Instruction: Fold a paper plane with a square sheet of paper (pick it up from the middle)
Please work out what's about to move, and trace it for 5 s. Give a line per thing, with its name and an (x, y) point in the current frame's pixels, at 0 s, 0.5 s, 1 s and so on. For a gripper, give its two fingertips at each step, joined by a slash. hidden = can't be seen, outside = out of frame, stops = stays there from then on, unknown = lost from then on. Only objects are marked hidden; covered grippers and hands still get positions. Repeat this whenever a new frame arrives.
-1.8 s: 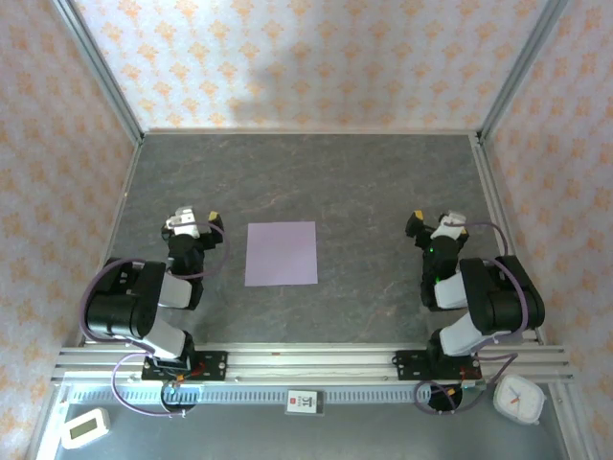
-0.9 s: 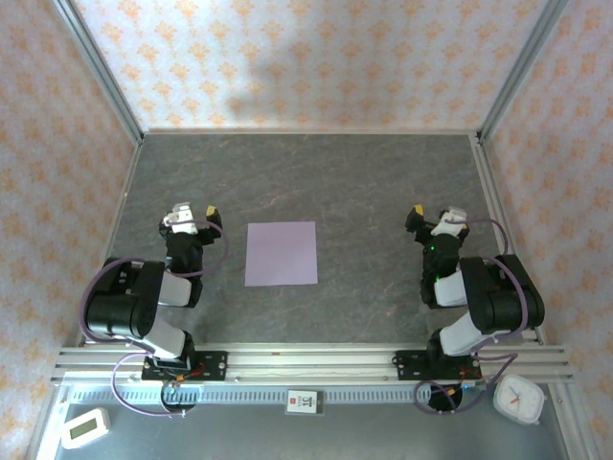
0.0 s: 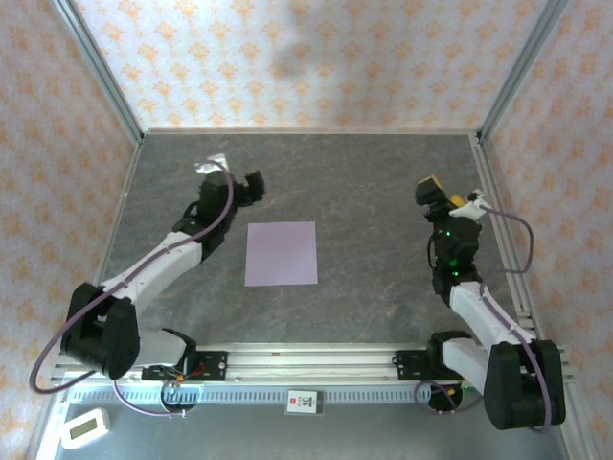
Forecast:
purple square paper: (282, 253) (282, 253) (282, 253) (282, 253) (287, 244) (297, 237) (310, 253) (305, 243) (290, 267) (282, 286) (286, 272)
robot's left gripper: (219, 183)/(252, 174) (259, 232)/(291, 227) (266, 240)/(298, 237) (268, 245)/(299, 244) (277, 246)/(293, 245) (296, 221)/(302, 220) (300, 245)/(305, 243) (298, 207)/(308, 206) (286, 219)/(311, 231) (272, 260)/(297, 241) (267, 271)/(292, 252)
robot's right gripper: (431, 178)/(453, 196) (361, 245)/(383, 257) (354, 246)/(381, 258) (342, 245)/(367, 254) (342, 241)/(366, 250) (343, 240)/(368, 250) (345, 240)/(370, 249) (342, 246)/(366, 255) (353, 251)/(377, 262) stops

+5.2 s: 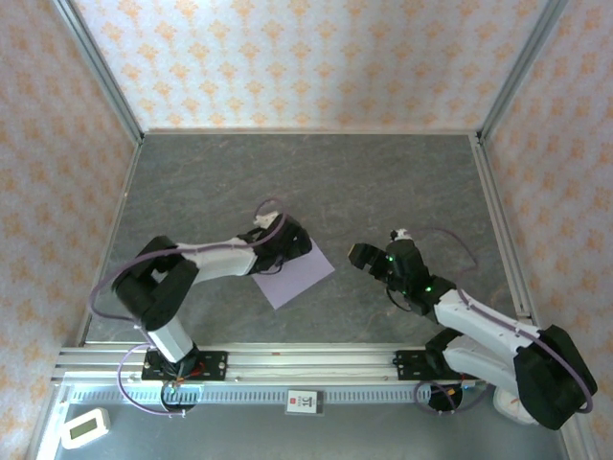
purple square paper: (289, 263) (295, 249) (295, 249) (294, 251) (293, 252) (293, 253) (294, 253) (291, 249) (284, 257) stops
robot's left gripper: (274, 253)/(303, 241) (289, 225)/(320, 232) (284, 242)/(314, 231) (282, 234)/(313, 227) (278, 241)/(309, 236) (279, 238)/(312, 236) (278, 247)/(310, 245) (280, 248)/(305, 245) (275, 243)/(308, 241) (265, 268)/(298, 261) (271, 259)/(299, 257)

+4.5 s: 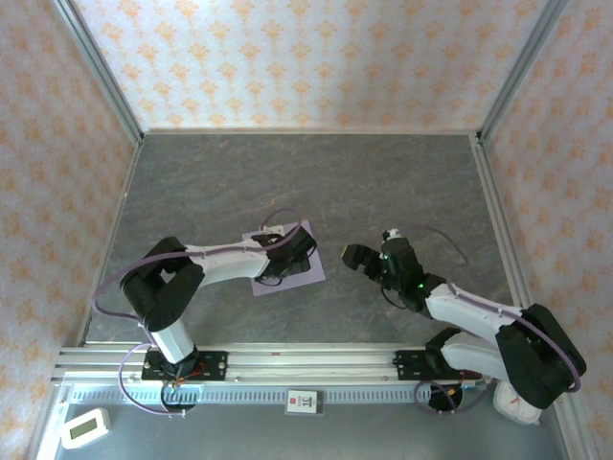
purple square paper: (284, 257) (285, 253) (287, 250) (288, 250) (284, 251) (288, 243) (303, 247) (307, 250) stops
robot's left gripper: (265, 268)/(298, 260) (271, 259)/(299, 257) (275, 236)/(308, 238) (275, 245)/(307, 243) (274, 248)/(297, 247) (286, 234)/(296, 233) (304, 232)/(313, 230) (294, 248)/(305, 245) (286, 248)/(300, 246) stops
robot's right gripper: (347, 252)/(370, 263) (347, 251)/(370, 261) (347, 251)/(370, 262) (346, 250)/(370, 260) (347, 250)/(370, 260) (347, 250)/(370, 261) (356, 241)/(379, 254) (345, 243)/(366, 254) (329, 241)/(345, 250) (319, 237)/(329, 243) (317, 240)/(324, 244)

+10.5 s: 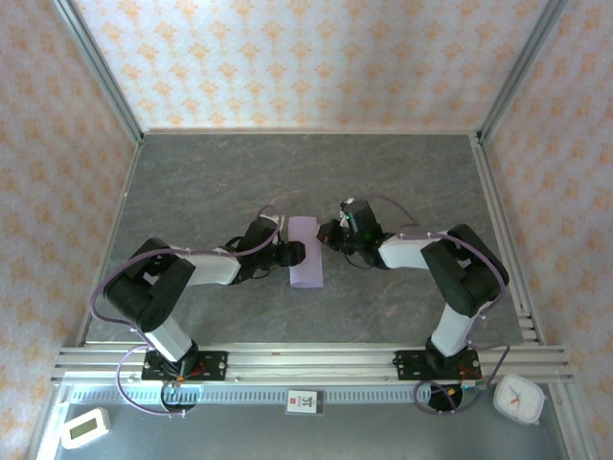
robot's left gripper: (287, 250)/(303, 250) (287, 250)/(303, 249) (289, 249)/(305, 249) (290, 249)/(307, 250) (290, 249)/(308, 250) (297, 247)/(315, 248) (300, 246)/(318, 248) (291, 243)/(310, 243) (290, 241)/(308, 241) (294, 233)/(309, 232) (307, 236)/(316, 236)
robot's right gripper: (318, 234)/(318, 234) (319, 236)/(319, 236) (319, 237)/(319, 237) (319, 238)/(319, 238) (317, 240)/(323, 243) (318, 239)/(323, 242) (323, 243)/(323, 243) stops

